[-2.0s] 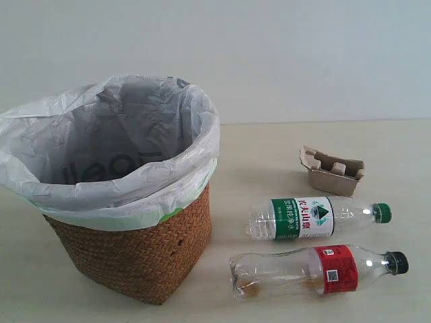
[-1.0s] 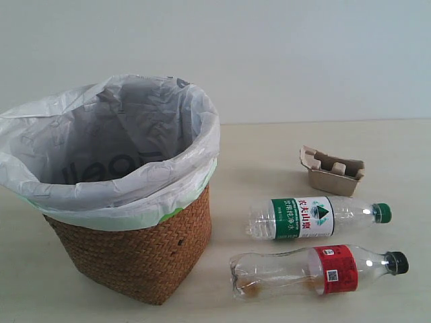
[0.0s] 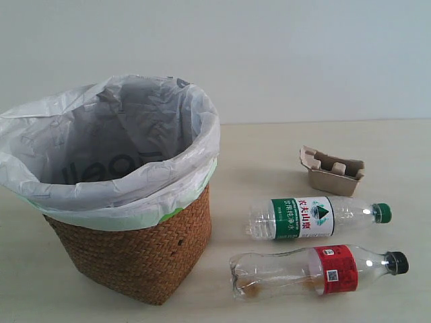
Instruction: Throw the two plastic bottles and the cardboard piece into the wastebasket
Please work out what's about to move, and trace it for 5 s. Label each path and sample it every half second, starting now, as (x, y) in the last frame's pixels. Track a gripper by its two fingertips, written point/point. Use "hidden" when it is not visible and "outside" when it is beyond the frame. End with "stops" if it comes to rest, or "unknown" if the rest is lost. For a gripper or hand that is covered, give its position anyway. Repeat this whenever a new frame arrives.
clear bottle with red label: (317, 272) (317, 272) (317, 272) (317, 272) (317, 272) (317, 272) (317, 273) (319, 282) (306, 301) (311, 249) (340, 52)
robot's right gripper: outside outside (380, 250)/(382, 249) (349, 257)/(365, 216) (344, 264)/(355, 223) (339, 274)/(344, 232) (338, 282)/(342, 240) (336, 316)/(345, 281) outside (322, 296)/(341, 274) (338, 48)/(382, 43)

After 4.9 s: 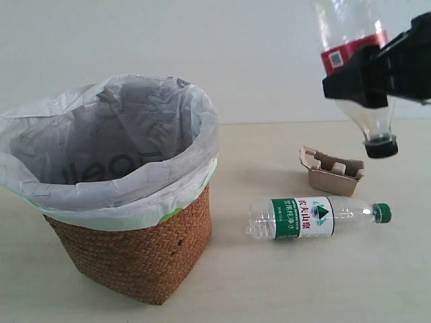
clear bottle with red label: (355, 57) (278, 34) (271, 17) (233, 19) (139, 13) (66, 160) (82, 160) stops
robot's right gripper: (327, 86)/(369, 78) (251, 48)/(293, 51) outside/(287, 0) (337, 48)/(378, 50) outside outside (401, 73)/outside (354, 202)/(395, 188) (310, 213)/(328, 180) (307, 208)/(322, 173) (322, 229)/(331, 193)

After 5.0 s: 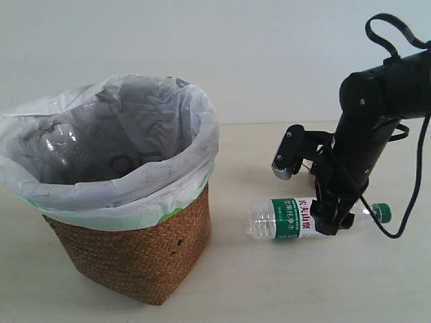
clear bottle with red label: (79, 161) (79, 161) (79, 161) (79, 161) (79, 161) (79, 161) (79, 161) (79, 161) (100, 150) (154, 140) (155, 140)
water bottle with green label: (317, 217) (320, 222) (324, 227) hidden hidden (270, 32) (408, 42) (396, 50) (185, 155) hidden hidden
robot's right gripper: (322, 229)/(331, 193) (324, 256)/(334, 224) (331, 268)/(347, 243) (324, 69)/(364, 52) outside outside outside (358, 85)/(406, 81) outside (330, 39)/(412, 23) (340, 114)/(418, 92)

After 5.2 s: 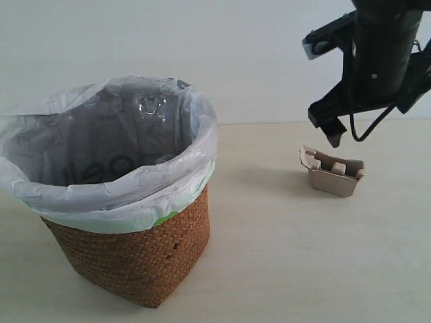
brown cardboard piece: (333, 173) (333, 173) (333, 173) (333, 173) (333, 173) (337, 174) (343, 175) (347, 176) (347, 176) (347, 176) (346, 192)
robot's right gripper: (334, 138)/(398, 108) (344, 200)/(385, 157) (317, 182)/(359, 142) (317, 168)/(354, 138) (313, 158)/(351, 131) (308, 173)/(340, 144) (311, 182)/(339, 152) (319, 183)/(346, 153) (318, 186)/(343, 155) (317, 190)/(340, 158) (308, 216)/(333, 187)

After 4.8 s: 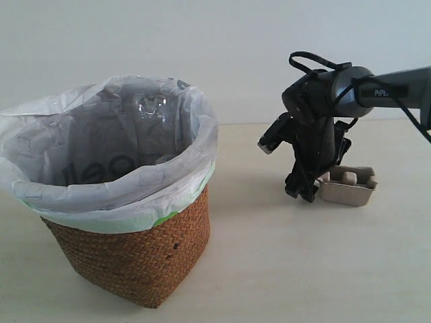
brown cardboard piece: (344, 184) (350, 204) (351, 208) (351, 208) (351, 208) (351, 208) (351, 208) (351, 208) (351, 208) (350, 208) (347, 204)
robot's right gripper: (308, 205)/(331, 174) (304, 229)/(332, 202) (281, 157)/(323, 144) (340, 164)/(397, 160) (332, 184)/(382, 211) (346, 178)/(385, 213) (343, 185)/(374, 224) (339, 179)/(366, 219) (333, 192)/(359, 232) (339, 189)/(373, 224) (330, 181)/(369, 211)

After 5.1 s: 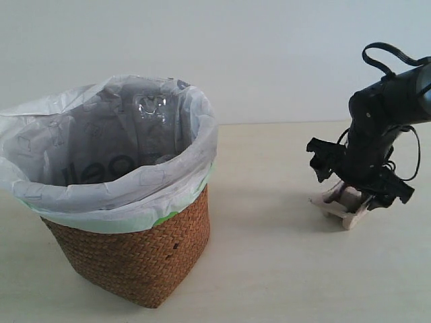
clear bottle with red label: (155, 140) (155, 140) (155, 140) (155, 140) (155, 140) (155, 140) (155, 140) (155, 140) (155, 140) (155, 140) (146, 140)
brown cardboard piece: (346, 203) (347, 202) (349, 203) (353, 199) (356, 195) (339, 169) (292, 111) (245, 52) (181, 92) (113, 157) (106, 171)
robot's right gripper: (326, 180)/(369, 205) (324, 192)/(373, 194) (334, 195)/(365, 200) (330, 209)/(375, 216) (334, 207)/(359, 212) (346, 178)/(373, 180) (341, 134)/(369, 138) (201, 51)/(221, 69) (309, 88)/(337, 90) outside/(214, 2) (230, 9)/(291, 25)

